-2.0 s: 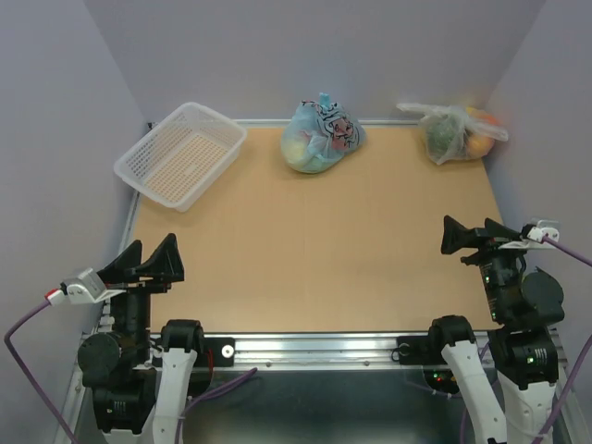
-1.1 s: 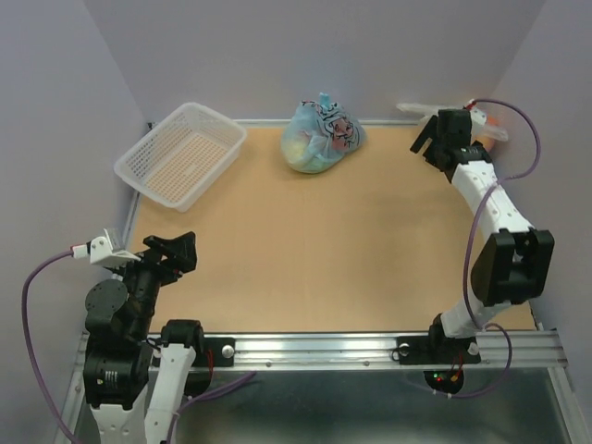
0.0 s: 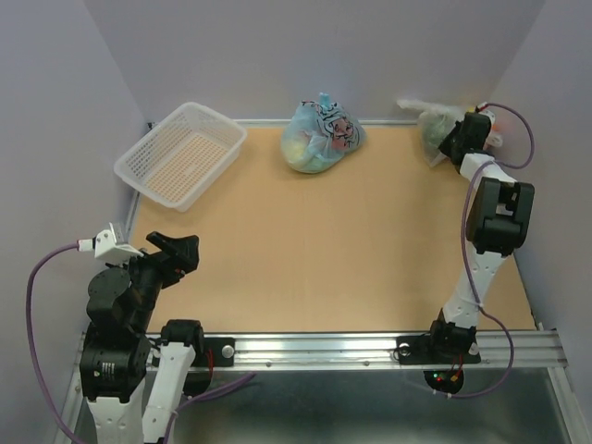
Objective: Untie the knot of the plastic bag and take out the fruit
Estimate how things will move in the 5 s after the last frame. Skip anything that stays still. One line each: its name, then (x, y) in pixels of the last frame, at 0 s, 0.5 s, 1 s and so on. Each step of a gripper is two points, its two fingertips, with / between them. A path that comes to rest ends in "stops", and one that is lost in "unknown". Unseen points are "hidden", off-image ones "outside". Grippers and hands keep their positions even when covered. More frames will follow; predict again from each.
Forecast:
clear plastic bag: (453, 133) (414, 175) (367, 223) (350, 239) (339, 250) (339, 250) (335, 252) (324, 252) (311, 227) (312, 238) (311, 243)
red-orange peach: hidden hidden hidden hidden (327, 275) (326, 275) (325, 280) (327, 283) (311, 242) (307, 260) (306, 276)
round green melon: (438, 134) (397, 176) (345, 222) (329, 231) (319, 237) (319, 237) (314, 242) (313, 249) (282, 222) (289, 233) (290, 240)
orange fruit: (490, 130) hidden (402, 237) (378, 262) (362, 278) (361, 278) (358, 280) (355, 273) (341, 252) (338, 269) (335, 278)
yellow lemon: hidden hidden (401, 219) (386, 243) (376, 259) (376, 260) (373, 261) (367, 251) (355, 234) (356, 250) (352, 255)
yellow-green fruit: hidden hidden hidden hidden hidden (357, 243) (350, 242) (337, 228) (324, 220) (322, 233) (324, 237)
robot's left gripper: (169, 248)/(197, 234) (180, 251)/(207, 238) (201, 252)/(225, 240) (231, 231)/(254, 222) (293, 226)/(323, 229) (305, 222)/(332, 230) (315, 236)/(315, 236) (304, 237)/(304, 237) (234, 209)/(234, 209) (238, 220)/(240, 219) (259, 212)/(286, 212)
robot's right gripper: (444, 145)/(444, 145) (392, 187)/(392, 187) (311, 250)/(332, 251) (289, 230)/(319, 220) (350, 235)/(382, 232) (344, 243)/(374, 241) (329, 250)/(355, 244) (337, 248)/(337, 248) (375, 215)/(375, 215) (364, 237)/(384, 237) (341, 218)/(371, 210)

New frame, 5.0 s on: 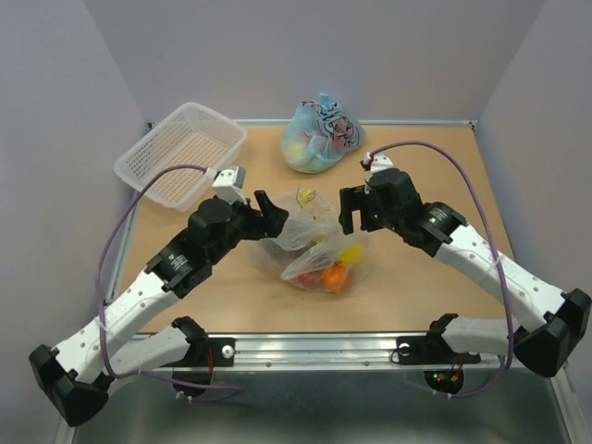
clear plastic bag: (311, 243) (308, 243) (307, 243) (309, 246) (312, 248) (304, 239) (301, 239) (295, 242) (291, 244) (292, 243) (296, 247)
red-orange peach: (306, 276) (307, 277) (308, 278) (305, 278) (297, 274) (294, 272) (289, 271) (284, 273) hidden (284, 275) (277, 275)
dark green avocado: hidden hidden hidden hidden (314, 261) (309, 256) (306, 256) hidden hidden hidden (298, 264)
round green melon: (290, 240) hidden hidden hidden (284, 249) (275, 235) (271, 232) (267, 231) (273, 230) (272, 227) (277, 231)
orange fruit: (335, 278) (335, 278) (335, 280) (334, 281) (331, 281) (330, 277) (325, 277) (320, 278) (316, 290) stops
yellow lemon: (352, 255) (352, 255) (352, 258) (353, 260) (348, 256) (347, 253) (342, 253) hidden hidden (331, 273) (334, 275)
yellow-green fruit: (324, 237) hidden hidden hidden (322, 246) (320, 244) (317, 243) hidden (305, 239) hidden (319, 251)
robot's left gripper: (259, 212)/(286, 212) (294, 223)/(324, 237) (297, 222)/(327, 239) (286, 222)/(315, 232) (255, 219)/(255, 219) (241, 213)/(241, 213) (242, 209)/(242, 209) (242, 202)/(242, 202) (246, 198)/(247, 197) (216, 184)/(241, 175) (250, 228)/(275, 222)
robot's right gripper: (341, 218)/(371, 210) (349, 231)/(354, 230) (351, 234)/(351, 234) (355, 238)/(355, 238) (363, 229)/(363, 229) (362, 220)/(384, 221) (303, 196)/(324, 184) (282, 257)/(298, 243) (274, 315)/(287, 294) (278, 251)/(305, 226) (302, 223)/(332, 209)

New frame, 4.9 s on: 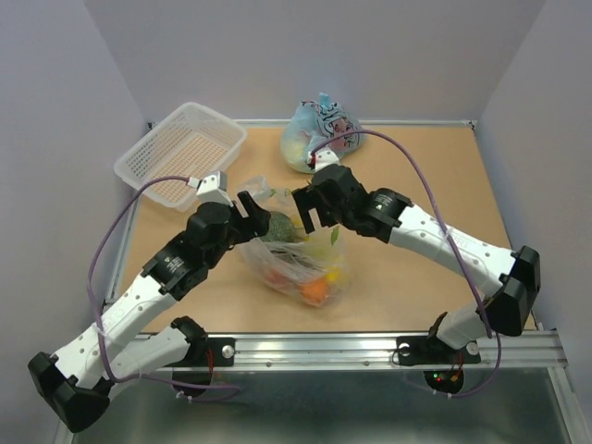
clear plastic bag: (296, 245) (295, 254) (301, 248) (307, 242) (307, 241) (307, 241) (308, 241) (318, 244) (322, 254) (328, 255) (327, 244)
red-orange peach: (277, 275) (277, 275) (284, 269) (289, 264) (289, 263) (289, 263) (288, 264) (293, 264) (305, 273) (318, 275) (318, 267)
dark green avocado: (298, 264) (301, 267) (308, 262) (313, 260) (313, 257) (313, 257) (314, 257) (315, 259) (323, 258) (333, 260) (332, 250)
round green melon: (278, 228) (277, 240) (284, 230) (289, 222) (289, 219) (289, 220) (289, 219) (294, 224) (297, 233) (311, 231) (319, 221)
orange fruit: (314, 290) (314, 289) (322, 284) (327, 282) (327, 279) (328, 279) (328, 279) (333, 281) (344, 288) (356, 287) (351, 280)
yellow lemon: (334, 275) (333, 275) (342, 271) (349, 268) (350, 265) (350, 265) (350, 265) (355, 268) hidden (373, 259) (365, 249)
yellow-green fruit: (319, 250) (319, 254) (323, 249) (330, 249) (327, 248) (327, 246) (328, 247) hidden (347, 248) (359, 247) (354, 237)
robot's left gripper: (243, 219)/(269, 213) (240, 251)/(257, 242) (243, 252)/(246, 250) (250, 233)/(271, 226) (249, 234)/(270, 227) (245, 231)/(266, 224) (250, 235)/(271, 231) (274, 217)/(296, 217) (270, 225)/(289, 218) (272, 235)/(287, 225) (274, 206)/(291, 196)
robot's right gripper: (305, 215)/(336, 201) (322, 234)/(342, 228) (352, 215)/(377, 214) (313, 230)/(336, 221) (322, 192)/(352, 186) (305, 215)/(325, 211) (308, 227)/(312, 226) (319, 238)/(319, 238) (338, 261)/(338, 261) (361, 273)/(361, 273) (359, 259)/(359, 259)

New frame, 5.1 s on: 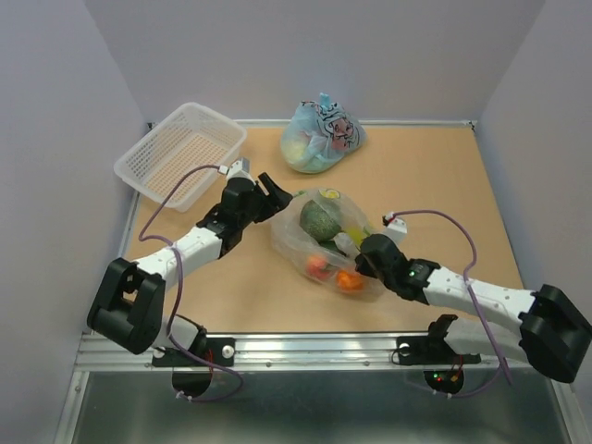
clear plastic bag: (327, 242) (326, 239) (327, 243) (330, 248) (332, 249) (333, 248) (332, 250) (328, 256) (322, 260) (310, 240) (310, 242)
red-orange peach: (318, 265) (312, 265) (316, 272) (324, 280) (330, 282) (329, 284) (325, 282) (322, 282) (317, 278) (307, 254) (307, 256)
dark green avocado: (332, 249) (325, 243) (326, 249) (329, 256) (331, 259) (331, 258) (329, 257) (326, 261) (321, 260) (312, 239) (308, 244)
round green melon: (320, 219) (316, 217) (315, 223) (316, 228) (316, 231) (314, 232) (313, 234) (313, 236) (310, 237) (296, 217) (291, 220)
orange fruit: (350, 279) (344, 276) (351, 279) (357, 280) (361, 279) (359, 280) (354, 281) (351, 280) (345, 275) (333, 250) (330, 250)
yellow lemon: (364, 248) hidden hidden hidden hidden (382, 262) (379, 264) (375, 259) (368, 251) (354, 229) (352, 229)
yellow-green fruit: (353, 236) (350, 230) (348, 230) (349, 233) (348, 233) hidden (346, 241) (352, 242) (354, 239) (340, 217) (337, 219)
robot's left gripper: (274, 205)/(291, 196) (296, 216)/(318, 217) (300, 255)/(310, 256) (309, 277)/(309, 277) (311, 276)/(311, 276) (308, 275)/(308, 275) (305, 270)/(305, 270) (306, 264)/(306, 264) (302, 288)/(302, 288) (292, 261)/(292, 261) (284, 261)/(295, 261)
robot's right gripper: (356, 257)/(356, 257) (346, 250)/(346, 250) (350, 248)/(350, 248) (343, 251)/(355, 253) (333, 244)/(358, 243) (321, 247)/(342, 238) (361, 231)/(361, 231) (380, 286)/(380, 286) (366, 286)/(366, 286) (347, 258)/(347, 258) (352, 264)/(352, 264)

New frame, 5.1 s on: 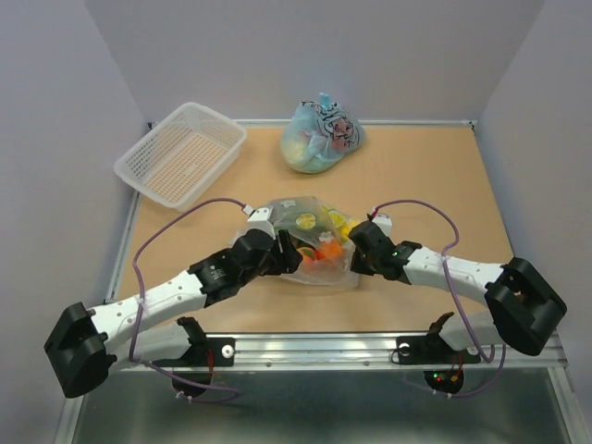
red-orange peach: (307, 258) (308, 258) (313, 261) (314, 260) (314, 258) (307, 231) (212, 133) (188, 167) hidden (186, 156) (188, 163)
robot's left gripper: (283, 256)/(302, 256) (299, 246)/(321, 245) (295, 261)/(321, 259) (301, 261)/(328, 259) (304, 264)/(329, 263) (300, 227)/(327, 229) (203, 153)/(229, 139) (163, 170)/(184, 153) (163, 164)/(187, 148) (256, 183)/(287, 182) (305, 240)/(334, 248)
robot's right gripper: (353, 264)/(353, 264) (354, 265)/(354, 265) (354, 266)/(354, 266) (355, 268)/(355, 268) (355, 269)/(355, 269) (357, 271)/(357, 271) (358, 270)/(358, 270) (357, 266)/(357, 266) (357, 266)/(358, 266) (358, 266)/(366, 266) (347, 233)/(377, 227)

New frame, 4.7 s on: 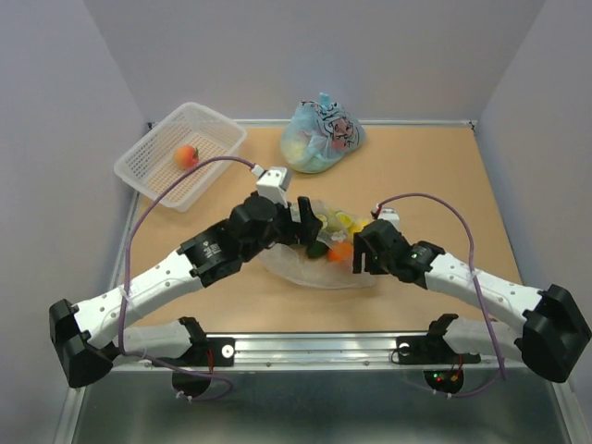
red-orange peach: (186, 156) (190, 166) (180, 166) stops
dark green avocado: (316, 250) hidden hidden (327, 239) (328, 240) hidden hidden hidden hidden hidden (260, 148)
orange fruit: (340, 253) (342, 254) (342, 254) (344, 256) (343, 258) hidden hidden (343, 263) stops
yellow lemon: (361, 229) (357, 235) hidden (368, 242) (367, 242) (366, 240) stops
robot's left gripper: (290, 216)/(320, 222) (311, 248)/(334, 255) (307, 260)/(329, 267) (305, 278)/(320, 284) (307, 275)/(332, 285) (316, 262)/(343, 270) (325, 257)/(353, 260) (308, 241)/(335, 242) (312, 241)/(337, 244) (321, 234)/(343, 237) (297, 196)/(319, 198)
robot's right gripper: (354, 263)/(378, 262) (340, 238)/(368, 225) (327, 248)/(349, 234) (360, 217)/(360, 217) (357, 218)/(369, 216) (344, 234)/(370, 231) (368, 250)/(368, 250) (371, 250)/(371, 250) (372, 252)/(372, 252) (375, 249)/(375, 249) (378, 248)/(378, 248)

